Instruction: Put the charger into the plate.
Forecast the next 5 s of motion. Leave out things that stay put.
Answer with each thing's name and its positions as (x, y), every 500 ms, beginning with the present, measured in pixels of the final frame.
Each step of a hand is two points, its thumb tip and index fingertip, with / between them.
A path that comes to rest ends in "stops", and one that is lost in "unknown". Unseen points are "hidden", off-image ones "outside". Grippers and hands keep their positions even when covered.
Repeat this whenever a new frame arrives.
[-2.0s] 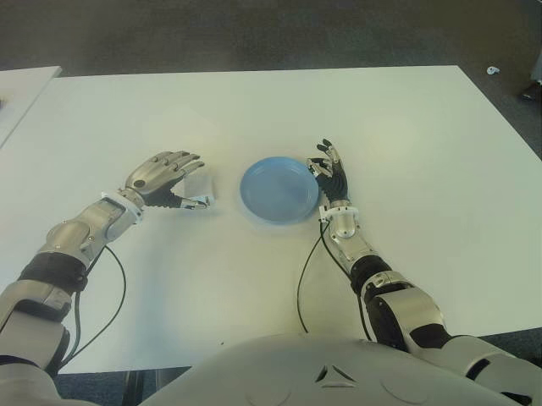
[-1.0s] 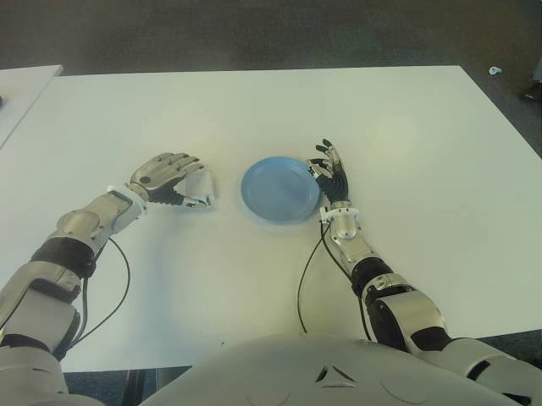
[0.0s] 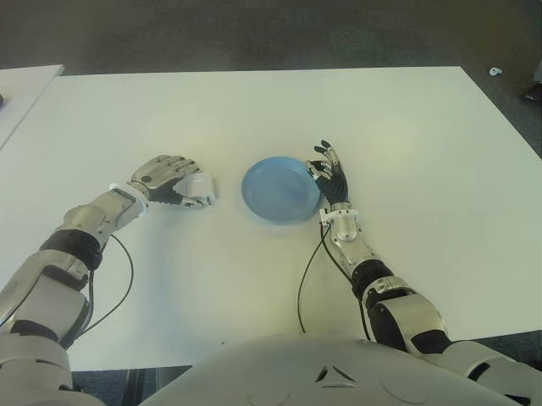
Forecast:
left robot hand: (202, 206)/(199, 171) (202, 205)/(199, 168) (202, 204)/(199, 167) (202, 204)/(198, 167) (201, 204)/(198, 168) (201, 204)/(197, 170) (200, 199)/(194, 166) (201, 195)/(191, 164) (202, 194)/(191, 163) (203, 196)/(193, 165) (207, 199)/(197, 168)

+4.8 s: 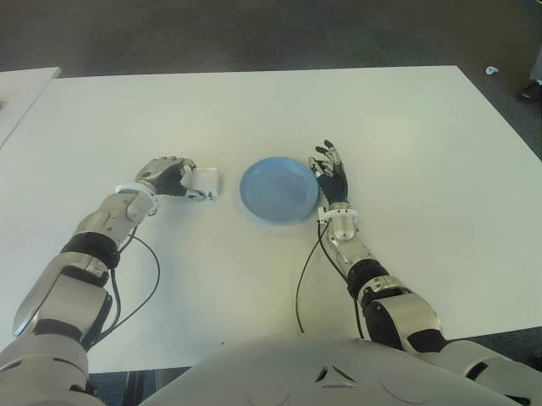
white charger: (204, 182) (211, 173) (218, 154) (221, 154) (227, 155) (242, 162) (257, 169) (265, 177) (269, 185) (273, 190) (274, 191)
left robot hand: (204, 197)/(195, 167) (210, 188)/(201, 157) (217, 169)/(208, 135) (221, 170)/(214, 135) (227, 170)/(222, 134) (242, 175)/(238, 141) (257, 180)/(254, 148) (265, 189)/(262, 157) (268, 194)/(266, 160) (269, 193)/(267, 156) (269, 189)/(267, 153)

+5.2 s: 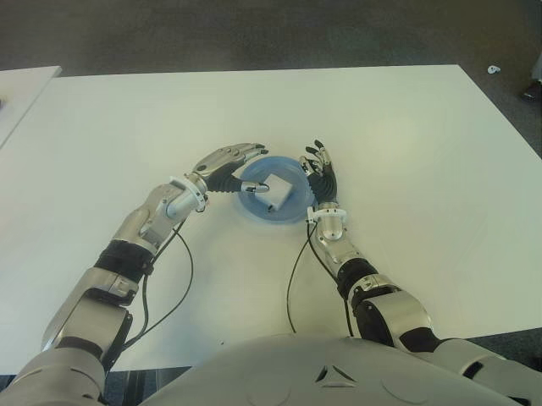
left robot hand: (269, 188)/(268, 151) (255, 173)/(251, 136) (241, 159)/(235, 121) (226, 151)/(217, 118) (218, 158)/(206, 133) (217, 168)/(205, 148) (221, 175)/(211, 154) (231, 177)/(221, 154) (237, 175)/(224, 150) (235, 173)/(221, 148) (235, 172)/(220, 146)
right robot hand: (301, 157)/(307, 149) (303, 158)/(312, 150) (305, 159)/(317, 150) (309, 160)/(324, 151) (319, 168)/(337, 159) (327, 175)/(345, 167) (331, 177)/(349, 171) (336, 179)/(354, 172) (337, 180)/(356, 173) (338, 179)/(355, 173) (340, 173)/(357, 166)

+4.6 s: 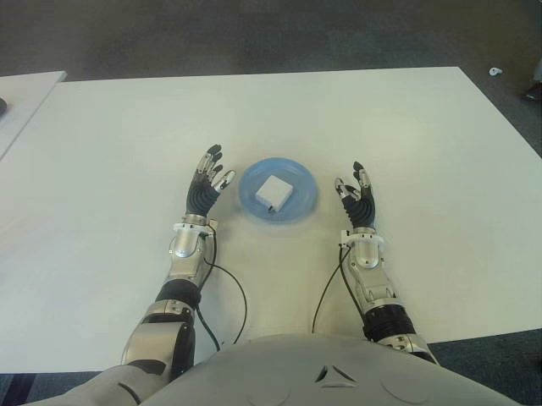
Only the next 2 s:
right robot hand: (338, 178)/(355, 173) (340, 172)/(357, 164) (339, 169)/(355, 161) (338, 165)/(353, 158) (336, 162)/(351, 156)

